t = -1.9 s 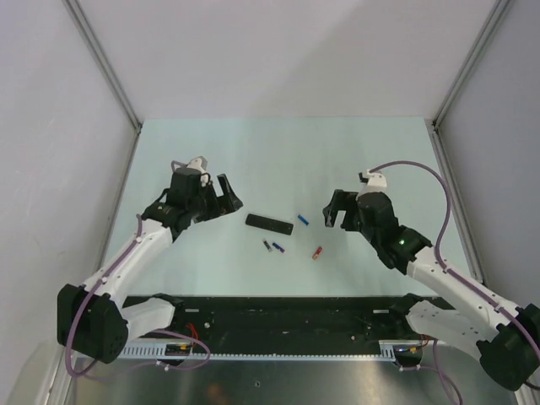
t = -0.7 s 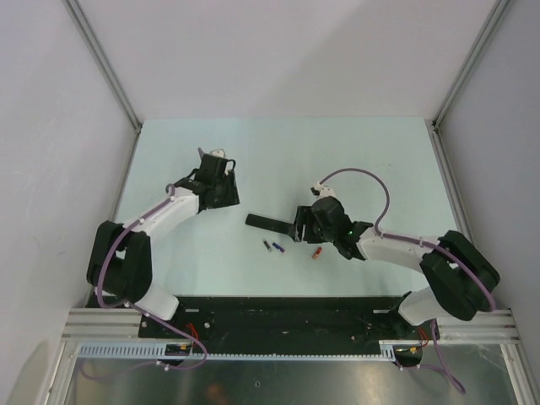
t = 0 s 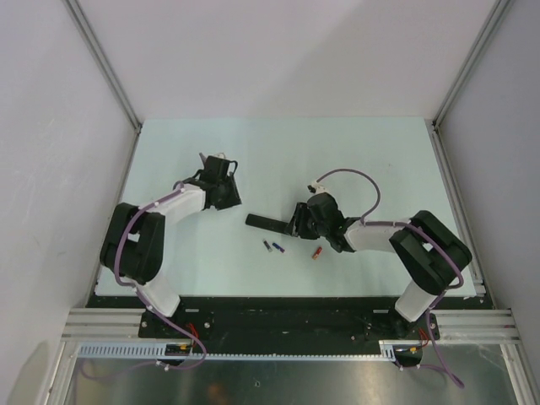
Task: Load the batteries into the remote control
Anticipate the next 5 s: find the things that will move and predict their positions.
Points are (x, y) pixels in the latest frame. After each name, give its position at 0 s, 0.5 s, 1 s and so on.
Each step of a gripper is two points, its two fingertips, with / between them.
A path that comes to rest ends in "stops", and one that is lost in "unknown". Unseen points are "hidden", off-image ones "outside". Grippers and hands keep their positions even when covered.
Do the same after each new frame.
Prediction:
black remote control: (269, 224) (269, 224) (267, 226) (265, 227) (265, 227) (265, 227) (265, 227) (265, 227) (264, 227) (265, 225) (280, 191)
black battery cover: (254, 220) (253, 221) (251, 227) (250, 233) (250, 233) (250, 233) (250, 233) (250, 233) (251, 236) (254, 237) (274, 209)
robot's left gripper: (232, 204)/(239, 202) (239, 214)/(247, 211) (244, 225)/(249, 223) (238, 233)/(245, 230) (233, 200)/(258, 197) (251, 207)/(274, 219) (256, 214)/(273, 228) (259, 218)/(275, 231) (263, 221)/(271, 228) (263, 220)/(272, 225) (279, 171)/(288, 174)
robot's right gripper: (286, 229)/(295, 230) (283, 224)/(293, 226) (282, 222)/(291, 223) (275, 211)/(287, 210) (280, 192)/(297, 191) (294, 198)/(313, 194) (308, 217)/(327, 213) (308, 220)/(327, 215) (309, 221)/(328, 216) (311, 220)/(330, 216) (325, 213)/(346, 211)

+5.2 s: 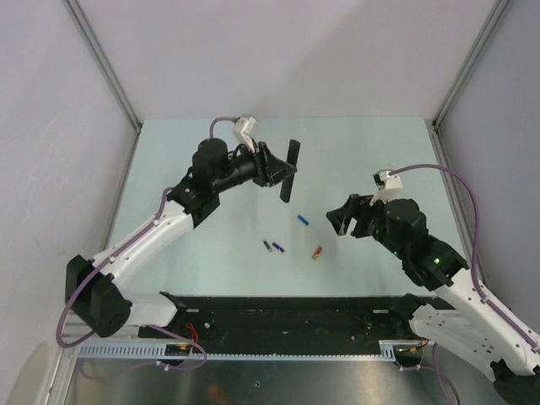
black remote control: (289, 170) (284, 195) (277, 207) (276, 210) (278, 209) (279, 209) (284, 207) (287, 213) (287, 212) (284, 213) (281, 210)
black battery cover: (286, 192) (284, 219) (280, 232) (279, 235) (280, 233) (281, 233) (287, 231) hidden hidden hidden hidden
robot's left gripper: (288, 165)/(295, 167) (284, 187)/(286, 191) (278, 200)/(276, 205) (278, 202)/(276, 207) (280, 201)/(278, 206) (280, 201)/(278, 206) (279, 196)/(275, 210) (276, 197)/(286, 206) (281, 203)/(292, 207) (289, 208)/(294, 210) (289, 206)/(289, 206)
robot's right gripper: (328, 213)/(349, 211) (310, 226)/(325, 215) (295, 239)/(300, 224) (273, 245)/(282, 226) (270, 239)/(277, 224) (273, 237)/(277, 228) (277, 235)/(283, 227) (285, 236)/(295, 229) (285, 236)/(296, 229) (283, 237)/(294, 230) (277, 241)/(302, 226)

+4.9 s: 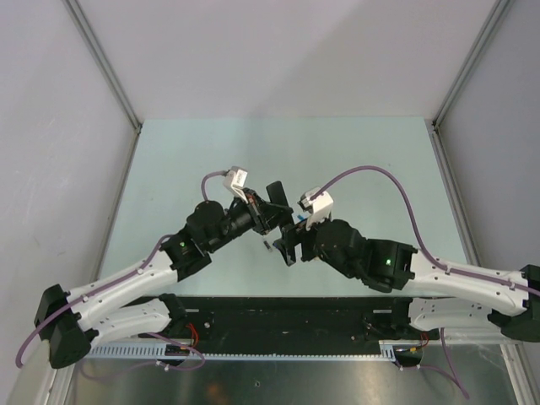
black remote control: (283, 212) (265, 198) (282, 214) (284, 212) (285, 210) (284, 210) (283, 211) (283, 212) (284, 212) (280, 197) (274, 183)
black battery cover: hidden (274, 217) (286, 235) (287, 234) (289, 232) (289, 231) (287, 232) (286, 234) (287, 234) (283, 230) (257, 250)
robot's left gripper: (290, 207)/(291, 208) (273, 193)/(274, 193) (291, 211)/(291, 211) (294, 209)/(294, 209) (294, 207)/(294, 207) (293, 205)/(293, 204) (291, 206)/(291, 205) (291, 207)/(291, 207) (292, 206)/(292, 206) (287, 187)/(287, 187) (284, 178)/(284, 178)
robot's right gripper: (276, 241)/(300, 227) (307, 216)/(332, 210) (293, 231)/(306, 228) (286, 231)/(292, 231) (282, 226)/(284, 226) (282, 226)/(283, 226) (280, 228)/(281, 228) (280, 230)/(281, 230) (281, 229)/(282, 229) (281, 242)/(283, 242) (285, 240)/(288, 240)

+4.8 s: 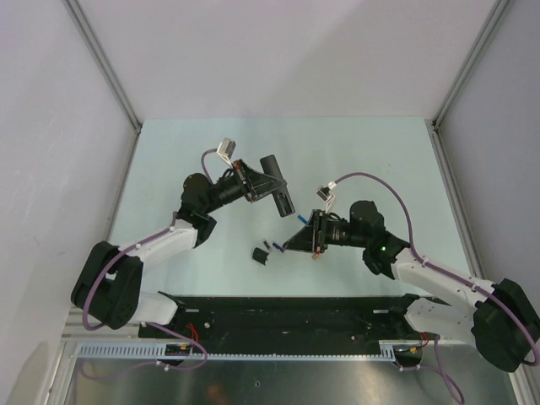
black remote control: (278, 186) (266, 182) (247, 201) (240, 217) (242, 224) (244, 230) stops
black battery cover: (260, 256) (254, 243) stops
robot's left gripper: (285, 180)/(285, 180) (272, 175)/(273, 175) (250, 195)/(250, 194) (246, 212)/(247, 212) (250, 220)/(251, 219) (251, 225)/(251, 225) stops
robot's right gripper: (283, 245)/(285, 245) (291, 239)/(295, 239) (308, 237)/(318, 236) (304, 218)/(314, 215) (308, 219)/(319, 216) (312, 223)/(324, 220) (310, 247)/(327, 248) (312, 255)/(326, 257) (312, 252)/(319, 253) (318, 250)/(324, 250) (319, 250)/(326, 249)

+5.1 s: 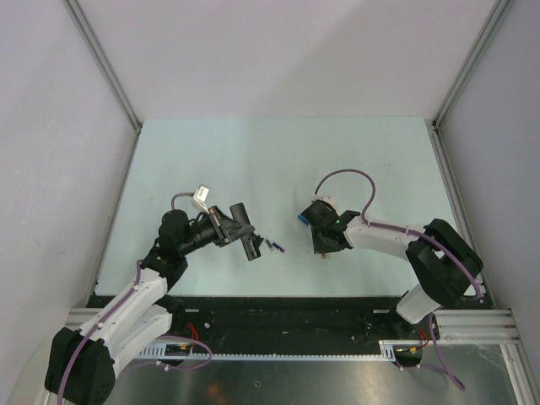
black remote control: (246, 232) (246, 232) (246, 232) (252, 221) (267, 206) (274, 201) (282, 200) (286, 201) (287, 202) stops
red and orange battery: (323, 252) (322, 252) (322, 253) (316, 229) (302, 225) (289, 224) (287, 221) (292, 222) (293, 224) hidden hidden
robot's left gripper: (252, 227)/(253, 227) (252, 227)/(253, 227) (252, 227)/(253, 227) (258, 220)/(258, 219) (274, 201)/(275, 200) (282, 198)/(282, 197) (293, 196)/(293, 195) (297, 197)/(297, 196) stops
robot's right gripper: (319, 249)/(326, 248) (318, 246)/(323, 246) (320, 246)/(321, 246) (316, 221)/(317, 221) (300, 217)/(301, 216) (288, 214)/(289, 213) (288, 207)/(289, 206) (293, 209)/(294, 208) (291, 212)/(292, 212) (289, 215)/(290, 215) (288, 217)/(289, 217)

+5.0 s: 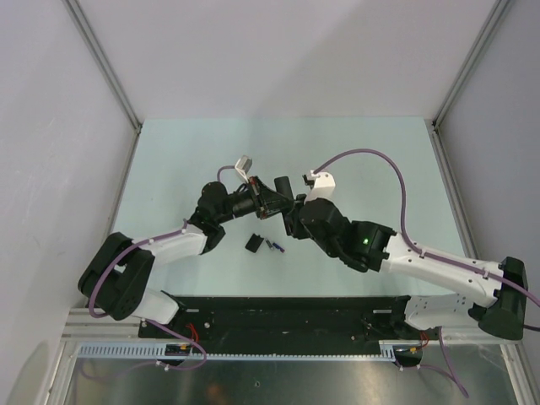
black remote control: (286, 206) (284, 205) (281, 205) (279, 204) (280, 203) (280, 202) (280, 198) (280, 196) (279, 193) (281, 199) (284, 204)
red and orange battery: hidden (287, 226) (284, 225) (283, 224) hidden hidden hidden hidden (285, 212) (285, 218) (285, 225)
robot's left gripper: (296, 201)/(296, 201) (293, 200)/(293, 199) (290, 199)/(290, 198) (289, 199)/(289, 198) (289, 198)/(290, 197) (290, 197)/(290, 196) (289, 192)/(289, 192) (289, 189)/(289, 189) (288, 187)/(288, 186) (291, 196)/(291, 196) (293, 202)/(293, 201)
robot's right gripper: (288, 217)/(289, 217) (285, 217)/(286, 217) (280, 216)/(282, 216) (278, 217)/(281, 216) (275, 216)/(283, 216) (273, 215)/(284, 215) (276, 219)/(288, 218) (274, 217)/(293, 216) (288, 211)/(308, 210) (293, 213)/(307, 215) (283, 218)/(292, 218)

